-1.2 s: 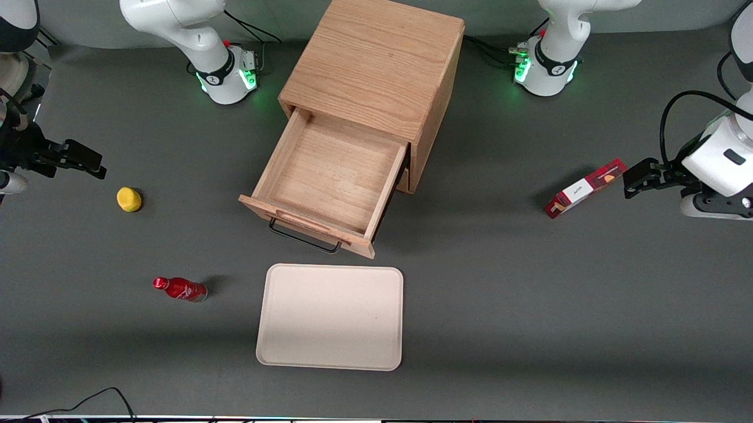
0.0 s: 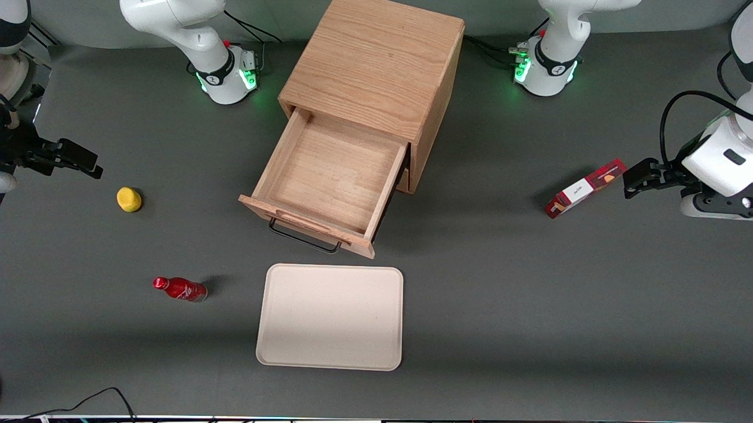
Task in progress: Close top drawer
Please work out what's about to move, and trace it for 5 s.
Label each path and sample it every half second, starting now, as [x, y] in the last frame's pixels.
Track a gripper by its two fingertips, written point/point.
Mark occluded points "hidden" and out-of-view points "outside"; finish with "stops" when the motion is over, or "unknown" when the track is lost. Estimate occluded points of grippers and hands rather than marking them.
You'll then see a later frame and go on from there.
wooden top drawer: [331, 179] [331, 179] [331, 179] [331, 179] [331, 179] [331, 179] [331, 179] [331, 179] [332, 177] [333, 175] [338, 163]
gripper: [55, 172]/[100, 175] [61, 177]/[108, 175] [144, 202]/[193, 188] [211, 201]/[254, 173] [226, 237]/[254, 197] [243, 263]/[263, 222] [262, 267]/[278, 229] [274, 269]/[290, 234] [285, 266]/[301, 232] [288, 264]/[303, 231] [298, 253]/[312, 219]

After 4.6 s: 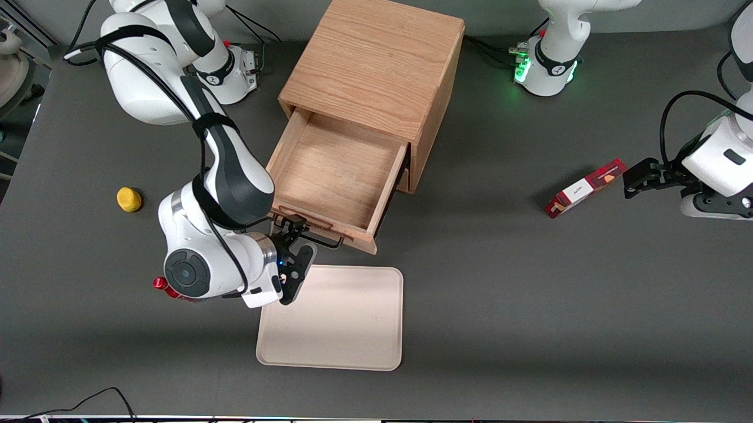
wooden top drawer: [333, 175] [340, 160] [347, 145] [352, 134] [356, 126] [360, 116] [363, 109] [366, 104] [369, 98] stops
gripper: [291, 262]/[306, 229] [301, 248]/[314, 214] [306, 226]/[319, 193] [310, 213]/[323, 179] [315, 204]/[328, 170] [323, 195]/[336, 162] [330, 181]/[343, 148] [336, 175]/[349, 142] [337, 173]/[351, 141] [334, 163]/[349, 129] [287, 143]/[309, 103]

